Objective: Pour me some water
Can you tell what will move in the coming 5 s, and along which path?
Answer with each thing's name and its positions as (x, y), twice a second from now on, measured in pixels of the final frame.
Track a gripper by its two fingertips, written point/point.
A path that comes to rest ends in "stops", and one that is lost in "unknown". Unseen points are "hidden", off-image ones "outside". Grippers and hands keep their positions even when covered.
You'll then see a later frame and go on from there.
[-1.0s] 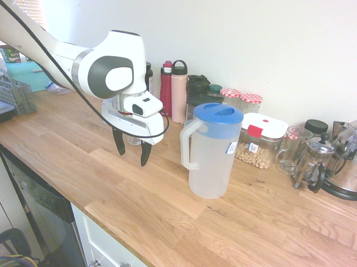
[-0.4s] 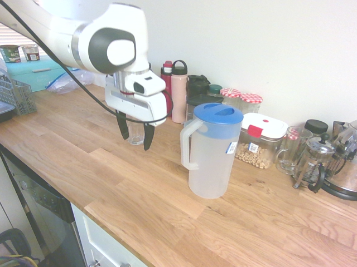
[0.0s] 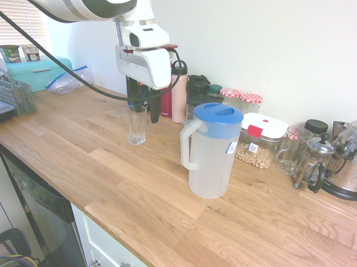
translucent pitcher with blue lid: (212, 150) (212, 150) (212, 150) (212, 150) (212, 150) (209, 148) (201, 141) (190, 132) (164, 107) (132, 101) (136, 107)
gripper: (155, 119)/(140, 109) (168, 111)/(151, 98) (196, 137)/(173, 123) (201, 150)/(178, 136) (197, 149)/(183, 141) (191, 145)/(186, 142) (190, 143)/(188, 141) (185, 114)/(182, 113) (157, 82)/(154, 82) (131, 75)/(127, 75) (125, 80)/(122, 81)

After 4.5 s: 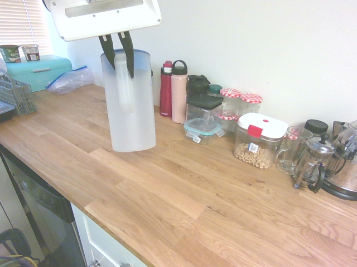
translucent pitcher with blue lid: (129, 100) (136, 108) (143, 115) (149, 115) (155, 115) (160, 112) (172, 108) (193, 115) (205, 122) (224, 118) (226, 130)
gripper: (130, 75)/(126, 76) (126, 81)/(123, 82) (146, 83)/(144, 85) (158, 89)/(155, 90) (159, 87)/(156, 88) (159, 83)/(157, 84) (178, 71)/(174, 72) (201, 95)/(197, 96) (204, 101)/(200, 101) (217, 103)/(214, 103) (214, 120)/(211, 119)

